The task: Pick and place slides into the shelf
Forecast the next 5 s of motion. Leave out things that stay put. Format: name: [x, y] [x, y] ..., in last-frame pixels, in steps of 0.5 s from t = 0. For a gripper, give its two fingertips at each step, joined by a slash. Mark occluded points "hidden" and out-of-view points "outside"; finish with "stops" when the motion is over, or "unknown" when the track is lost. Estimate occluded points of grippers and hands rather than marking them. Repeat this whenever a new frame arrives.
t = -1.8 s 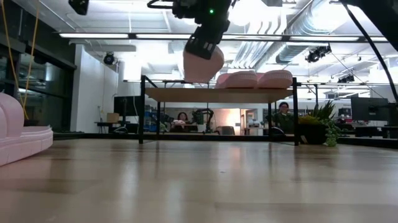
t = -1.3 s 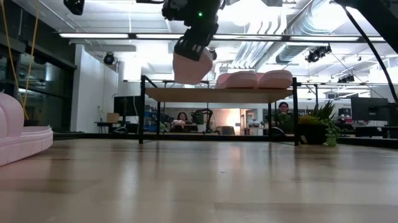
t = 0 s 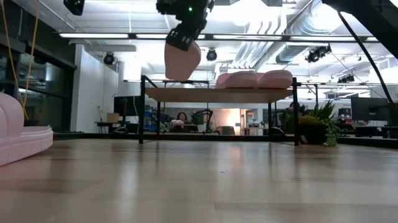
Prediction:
pink slide sandal: [182, 60] [181, 63] [180, 67] [178, 70] [174, 71] [171, 72] [168, 73] [167, 76] stops
robot's left gripper: outside outside outside outside outside outside outside outside outside outside [126, 18]/[124, 13]
robot's right gripper: [187, 45]/[187, 45] [189, 45]/[189, 45] [188, 47]/[188, 47] [183, 55]/[183, 55] [179, 57]/[179, 57] [177, 60]/[177, 60] [172, 67]/[172, 67] [173, 73]/[178, 67] [171, 69]/[178, 59] [168, 59]/[177, 53] [178, 61]/[186, 54]

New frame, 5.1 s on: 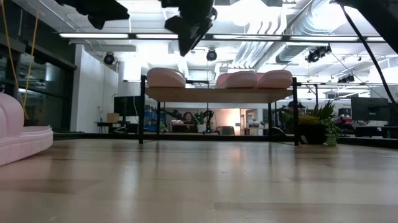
pink slide sandal: [166, 79] [166, 79] [166, 79] [166, 79] [166, 79] [166, 78] [167, 78] [174, 78] [182, 78] [192, 77] [198, 77]
robot's right gripper: [181, 57]/[189, 50] [193, 41]/[200, 35] [179, 46]/[187, 42] [167, 58]/[174, 54] [169, 67]/[176, 61] [166, 77]/[173, 69] [170, 75]/[172, 73] [181, 74]/[181, 74] [191, 73]/[191, 73] [200, 71]/[200, 71] [209, 70]/[209, 70]

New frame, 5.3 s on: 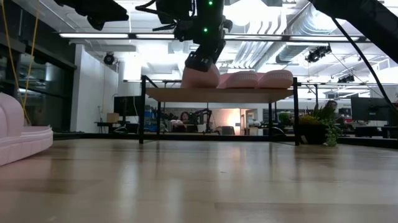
robot's right gripper: [211, 69]/[211, 69] [213, 65]/[213, 65] [213, 66]/[213, 66] [216, 71]/[216, 71] [215, 75]/[217, 72] [214, 79]/[218, 72] [211, 75]/[216, 68] [202, 77]/[206, 71] [194, 78]/[198, 73] [187, 62]/[191, 60] [171, 59]/[175, 60]

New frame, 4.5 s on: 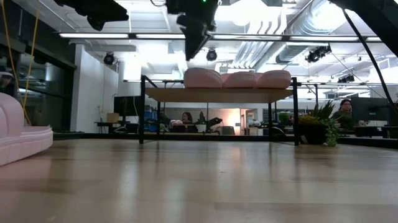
robot's left gripper: [128, 19]/[126, 14] [128, 19]/[126, 14] [128, 19]/[126, 14] [128, 19]/[126, 14] [128, 19]/[126, 14] [128, 19]/[126, 14] [127, 21]/[125, 17] [111, 12]/[107, 6] [87, 29]/[81, 21] [85, 33]/[79, 25] [79, 50]/[70, 40]
robot's right gripper: [187, 62]/[191, 60] [171, 59]/[175, 60] [173, 65]/[176, 67] [184, 74]/[187, 76] [191, 77]/[194, 78] [182, 74]/[185, 75] [169, 64]/[172, 67] [156, 46]/[158, 52] [150, 29]/[151, 37] [143, 15]/[147, 27] [145, 14]/[150, 24]

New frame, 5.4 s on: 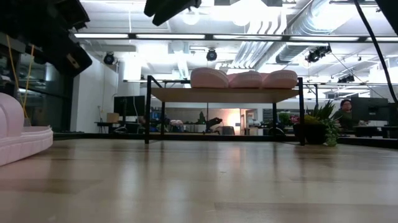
robot's left gripper: [72, 46]/[62, 34] [39, 34]/[21, 18] [42, 29]/[23, 14] outside outside stops
robot's right gripper: [149, 15]/[155, 23] [141, 31]/[149, 39] [83, 7]/[92, 26] [30, 5]/[46, 32] [3, 44]/[26, 67] outside/[9, 63] outside/[4, 97] outside outside outside outside

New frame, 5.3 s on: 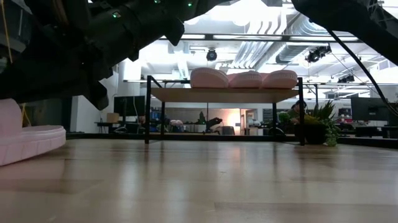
pink slide sandal: [11, 135] [13, 136] [21, 124] [28, 118] [43, 105] [64, 79] [86, 53] [112, 33] [134, 21] [146, 14] [152, 6]
robot's right gripper: outside outside [12, 93]/[12, 93] [31, 76]/[31, 76] [39, 65]/[39, 65] [61, 44]/[61, 44] [89, 15]/[89, 15] outside outside outside outside

